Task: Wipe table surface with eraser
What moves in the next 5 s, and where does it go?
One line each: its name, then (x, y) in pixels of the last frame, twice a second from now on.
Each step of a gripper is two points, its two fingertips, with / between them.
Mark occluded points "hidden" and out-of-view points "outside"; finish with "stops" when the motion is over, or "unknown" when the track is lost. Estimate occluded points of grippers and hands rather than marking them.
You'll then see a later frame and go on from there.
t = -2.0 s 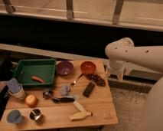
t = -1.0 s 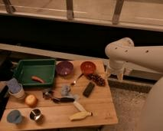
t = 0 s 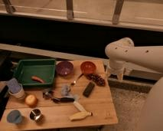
robot's right gripper: (107, 77)/(123, 80) (104, 77)/(120, 78) (94, 79)/(110, 78) (94, 80)/(109, 78) (89, 84)/(103, 82) (85, 83)/(99, 83) (84, 83)/(98, 83) (83, 85)/(96, 85) (82, 85)/(95, 85) (83, 87)/(96, 87) (86, 88)/(95, 88)

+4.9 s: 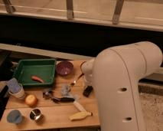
dark rectangular eraser: (89, 89) (85, 90) (82, 91) (87, 94) (95, 90) (86, 89) (88, 92) (96, 93) (92, 90) (86, 88) (89, 87)
robot's right gripper: (85, 88)/(96, 88) (88, 89)/(90, 89) (83, 88)/(84, 88) (87, 91)/(88, 91) (96, 88)/(97, 88) (88, 87)/(89, 87) (87, 90)/(88, 90) (98, 91)/(99, 91) (94, 89)/(95, 89) (84, 85)/(85, 85) (88, 86)/(89, 86)

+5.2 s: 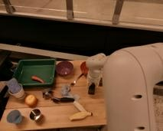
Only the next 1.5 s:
dark rectangular eraser: (92, 87) (91, 85) (89, 86) (87, 87)
robot's right gripper: (93, 86)/(94, 86) (91, 83)/(92, 83) (81, 82)/(82, 81) (84, 85)/(85, 85)

